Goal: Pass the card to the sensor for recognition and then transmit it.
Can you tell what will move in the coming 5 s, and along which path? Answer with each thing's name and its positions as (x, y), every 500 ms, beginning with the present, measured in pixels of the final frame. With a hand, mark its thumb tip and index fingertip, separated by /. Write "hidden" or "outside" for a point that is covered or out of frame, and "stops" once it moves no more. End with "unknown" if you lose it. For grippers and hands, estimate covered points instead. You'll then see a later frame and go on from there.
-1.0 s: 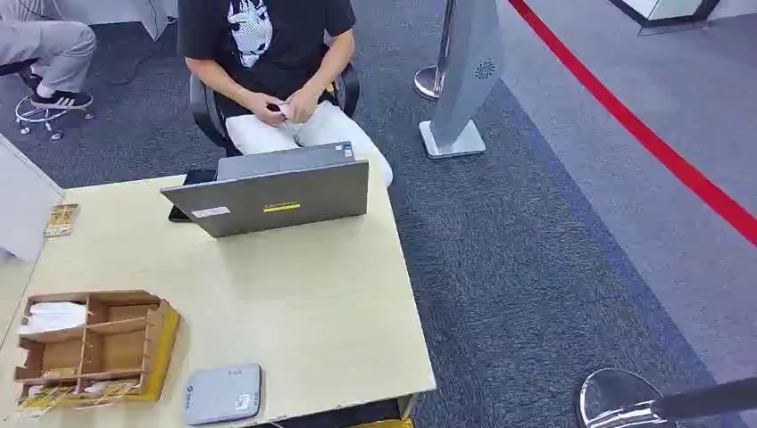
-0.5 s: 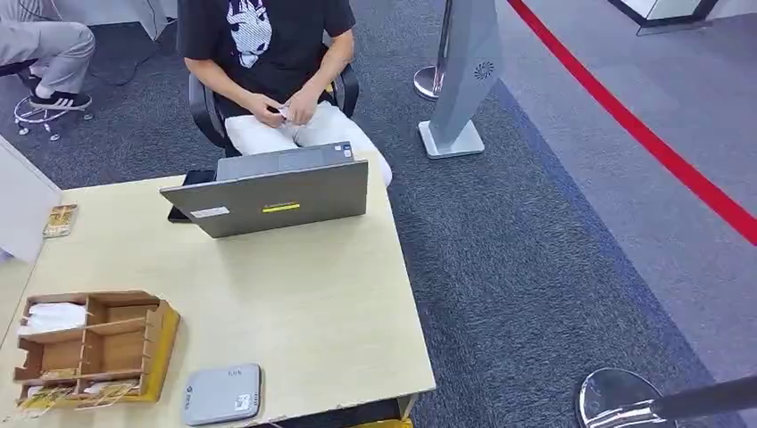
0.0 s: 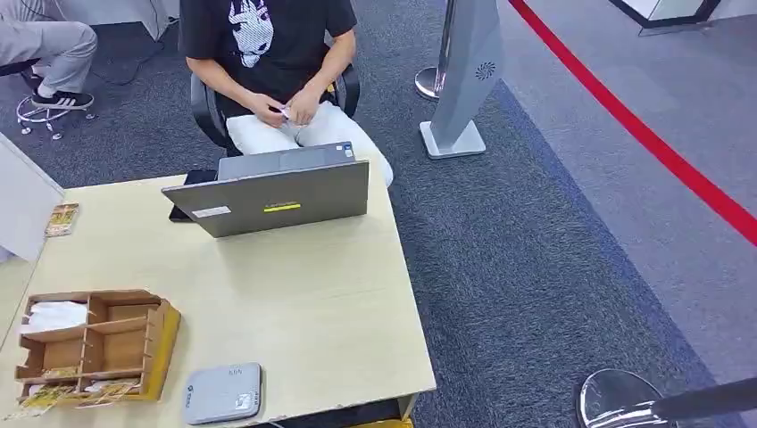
small white card: (282, 111) (278, 111) (243, 108) (129, 129) (83, 188) (72, 193) (92, 225) (155, 320) (202, 374) (198, 361) (123, 261)
wooden compartment box: (97, 348) (97, 348) (97, 348) (97, 348) (97, 348) (97, 348) (99, 344) (103, 335) stops
human hand on the left: (285, 108)/(284, 119) (280, 106)/(279, 118) (234, 105)/(233, 115) (128, 117)/(120, 125) (90, 172)/(77, 177) (82, 217)/(59, 218) (84, 239)/(56, 242) (98, 236)/(71, 251) (99, 238)/(83, 248) (94, 231)/(81, 232) (93, 198)/(68, 201)
human hand on the right: (287, 108)/(291, 121) (283, 106)/(287, 121) (291, 110)/(301, 129) (303, 127)/(312, 142) (316, 132)/(325, 142) (319, 132)/(328, 142) (321, 131)/(330, 142) (324, 131)/(332, 142) (347, 138)/(356, 145) (362, 144)/(373, 149) (363, 146)/(376, 150)
grey five-fingered robot hand: outside outside outside outside (85, 216)/(30, 115) (75, 202)/(45, 149) (94, 229)/(84, 213) (160, 321)/(153, 306) (207, 376)/(202, 360) (207, 362)/(202, 345) (139, 257)/(132, 243)

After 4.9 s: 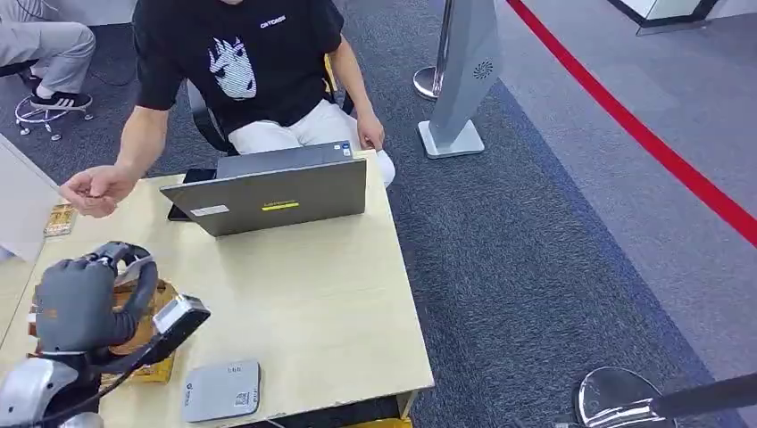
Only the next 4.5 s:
small white card: (131, 271) (91, 221) (125, 215) (138, 212) stops
human hand on the left: (93, 194)/(64, 193) (91, 214)/(84, 235) (137, 201)/(125, 217) (198, 157)/(185, 165) (216, 138)/(209, 145) (211, 151)/(207, 160) (211, 148)/(208, 156) (211, 149)/(209, 158) (200, 147)/(197, 156) (181, 141)/(177, 153)
human hand on the right: (362, 145)/(375, 150) (368, 147)/(380, 150) (354, 141)/(364, 148) (335, 134)/(345, 145) (323, 122)/(332, 138) (330, 135)/(342, 143) (328, 131)/(338, 142) (298, 90)/(310, 100) outside outside
grey five-fingered robot hand: (149, 265)/(143, 252) (98, 225)/(86, 209) (139, 292)/(113, 232) (154, 363)/(135, 283) (151, 397)/(145, 318) (143, 396)/(138, 319) (132, 395)/(127, 318) (126, 392)/(120, 330) (108, 352)/(104, 309) (83, 286)/(83, 266)

